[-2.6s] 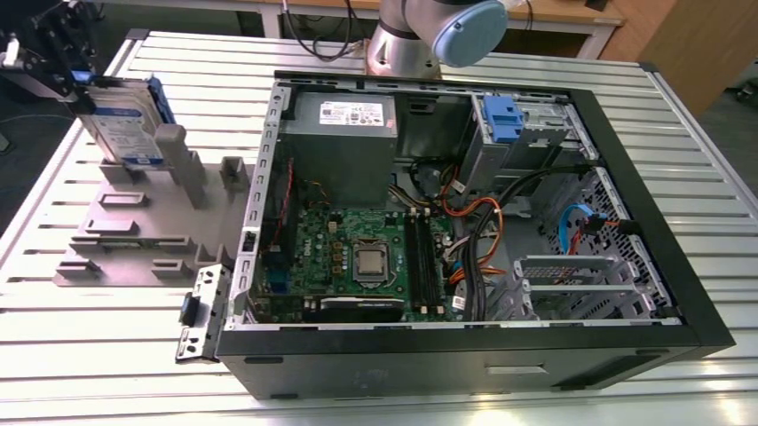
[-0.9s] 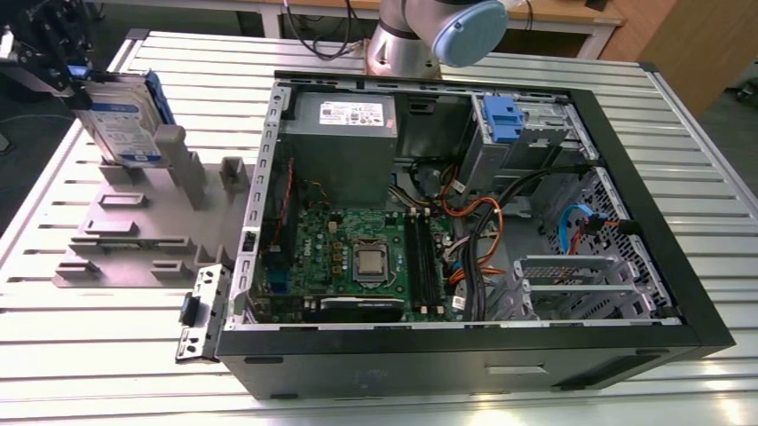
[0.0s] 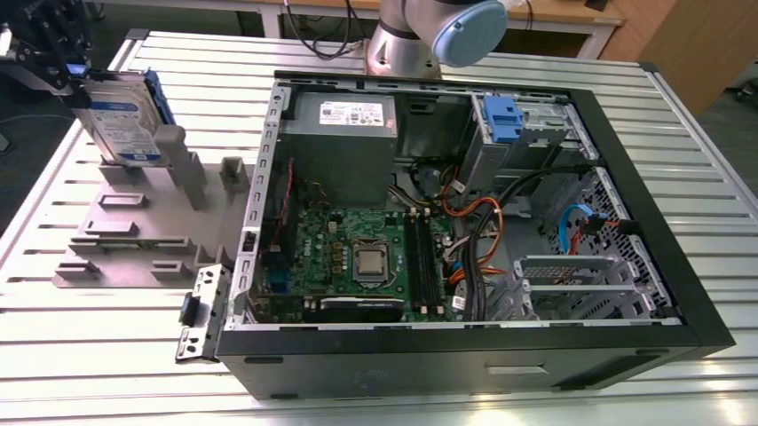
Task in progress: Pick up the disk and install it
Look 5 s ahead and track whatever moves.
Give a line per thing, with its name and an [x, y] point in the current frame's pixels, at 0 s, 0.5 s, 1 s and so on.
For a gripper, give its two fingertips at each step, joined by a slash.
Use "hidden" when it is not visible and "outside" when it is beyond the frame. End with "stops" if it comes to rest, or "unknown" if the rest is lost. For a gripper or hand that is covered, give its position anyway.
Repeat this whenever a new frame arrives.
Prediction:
black robot gripper: [82, 104]/[89, 90] [82, 104]/[89, 90] [81, 103]/[88, 89] [79, 102]/[88, 88] [78, 100]/[87, 86] [78, 99]/[86, 85] [78, 98]/[85, 84] [76, 96]/[84, 82] [75, 94]/[83, 80] stops

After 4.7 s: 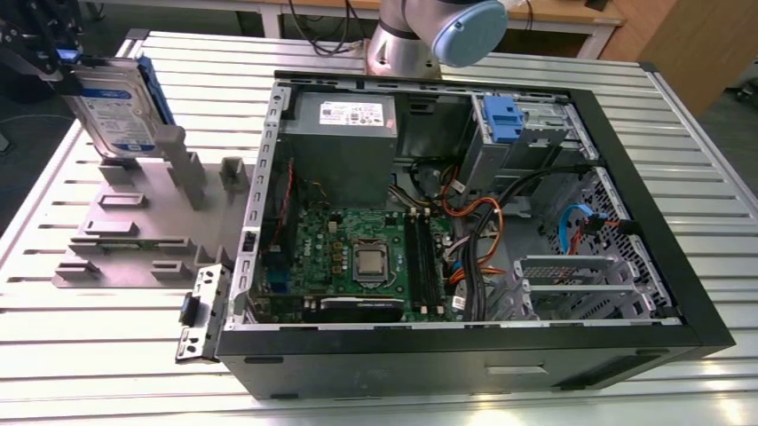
hard disk in blue caddy: [124, 109] [124, 106] [122, 104] [121, 103] [121, 101] [120, 100] [120, 99] [119, 98] [118, 95] stops
black robot gripper: [72, 91]/[80, 77] [71, 89]/[79, 74] [69, 87]/[77, 72] [67, 84]/[76, 70] [66, 83]/[74, 68] [65, 82]/[74, 68] [65, 80]/[73, 66] [64, 79]/[72, 65] [62, 76]/[70, 62] stops

